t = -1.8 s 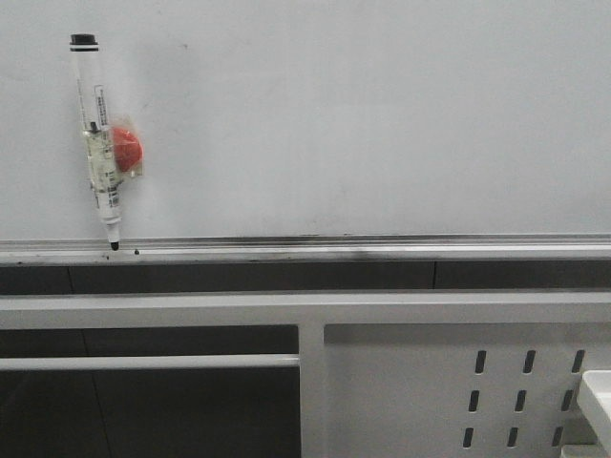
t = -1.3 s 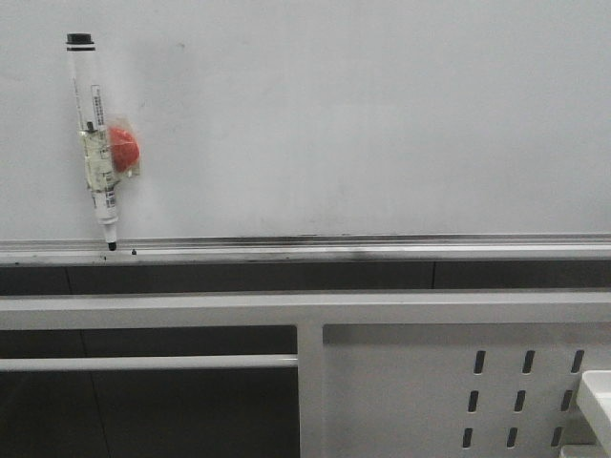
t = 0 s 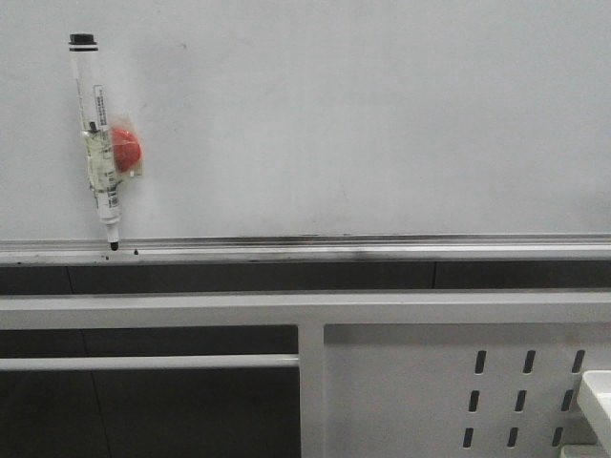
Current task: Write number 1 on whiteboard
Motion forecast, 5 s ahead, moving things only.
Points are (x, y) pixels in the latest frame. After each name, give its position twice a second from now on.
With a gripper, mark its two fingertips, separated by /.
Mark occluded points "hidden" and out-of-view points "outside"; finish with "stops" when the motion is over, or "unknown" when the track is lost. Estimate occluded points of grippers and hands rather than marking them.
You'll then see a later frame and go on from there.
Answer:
white marker with taped red magnet: (103, 142) (103, 142) (103, 142) (120, 152) (148, 169) (207, 152) (267, 124) (275, 114) (271, 112) (267, 83) (439, 4)
left gripper: outside outside (126, 243)/(99, 234) (147, 247)/(122, 239) (182, 254)/(159, 247) (215, 242)/(192, 221) (230, 218)/(209, 176) (233, 205)/(212, 162) (233, 202)/(212, 157) (225, 245)/(191, 136) outside
right gripper: outside outside outside outside outside outside (435, 13)/(453, 8) (312, 58)/(332, 52) (292, 90)/(305, 74) (288, 62)/(304, 50) outside

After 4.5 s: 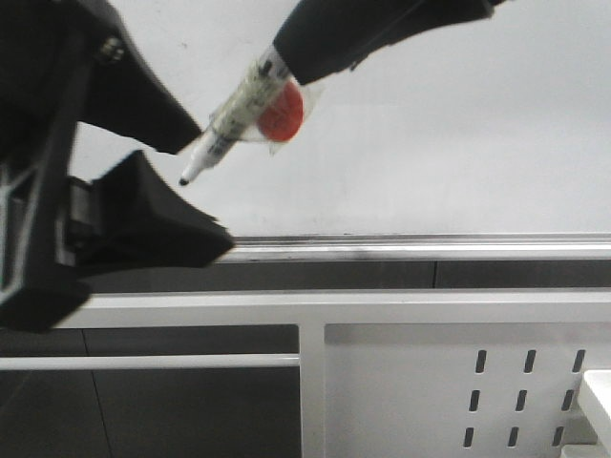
white marker with taped red magnet: (267, 83) (439, 4) (395, 67) (350, 130) (305, 193) (232, 99) (189, 50) (186, 56) (188, 58) (156, 63) (106, 80)
left gripper: (225, 245)/(191, 136) outside outside outside outside outside (69, 187)/(71, 101) (142, 182)/(123, 106) (175, 187)/(134, 118) (156, 167)/(119, 123) (142, 146)/(109, 136)
right gripper: (288, 62)/(304, 50) outside outside outside (324, 189)/(341, 172) (274, 75)/(290, 64) (241, 15)/(256, 5) (233, 22)/(248, 8) (234, 24)/(250, 9) (236, 25)/(254, 10) outside

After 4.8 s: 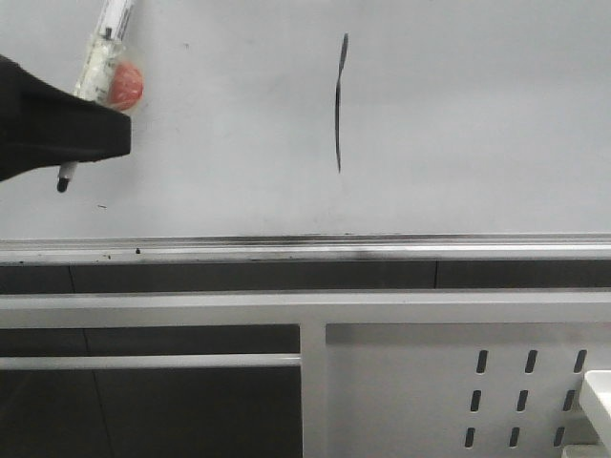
white marker with taped red magnet: (104, 66) (108, 101) (146, 136) (149, 126) (151, 116) (151, 115) (152, 116) (146, 119) stops
left gripper: (126, 135)/(94, 122) (167, 164)/(132, 156) (194, 205)/(161, 193) (190, 197)/(158, 185) (187, 189)/(155, 177) (210, 190)/(172, 172) (187, 188)/(151, 168) (124, 177)/(94, 160) outside outside outside

